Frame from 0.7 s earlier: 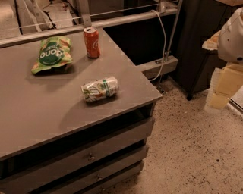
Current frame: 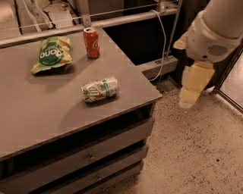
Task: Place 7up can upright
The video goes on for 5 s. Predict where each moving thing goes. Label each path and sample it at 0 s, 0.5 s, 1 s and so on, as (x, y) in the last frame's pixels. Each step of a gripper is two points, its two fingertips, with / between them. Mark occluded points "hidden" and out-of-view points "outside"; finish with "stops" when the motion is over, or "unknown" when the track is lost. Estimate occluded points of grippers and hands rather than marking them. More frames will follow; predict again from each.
white and green 7up can: (100, 90) (100, 90) (100, 90) (100, 90) (100, 90) (100, 90) (100, 90) (100, 90) (99, 88) (102, 83) (113, 73)
robot gripper with yellow fingers: (185, 105)/(175, 45) (142, 108)/(127, 53) (99, 111)/(79, 61) (101, 111)/(83, 63) (104, 111)/(87, 66) (105, 110)/(91, 70) (103, 106)/(93, 74) (101, 102)/(94, 79) (100, 99)/(95, 79) (103, 93)/(98, 73) (113, 83)/(106, 61)

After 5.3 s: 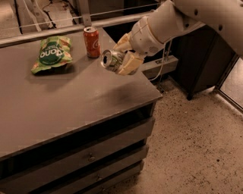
white and green 7up can: (119, 63) (121, 54) (120, 52) (111, 57) (99, 62) (103, 69) (103, 74) (103, 77) (107, 80) stops
robot gripper with yellow fingers: (118, 74)/(112, 52) (122, 65)/(115, 44) (121, 64)/(114, 42) (114, 68)/(107, 47) (102, 72)/(98, 51) (104, 78)/(101, 57) (103, 81)/(102, 62) (103, 84)/(103, 65) (106, 86)/(106, 67) (103, 85)/(104, 65) (113, 91)/(108, 61)

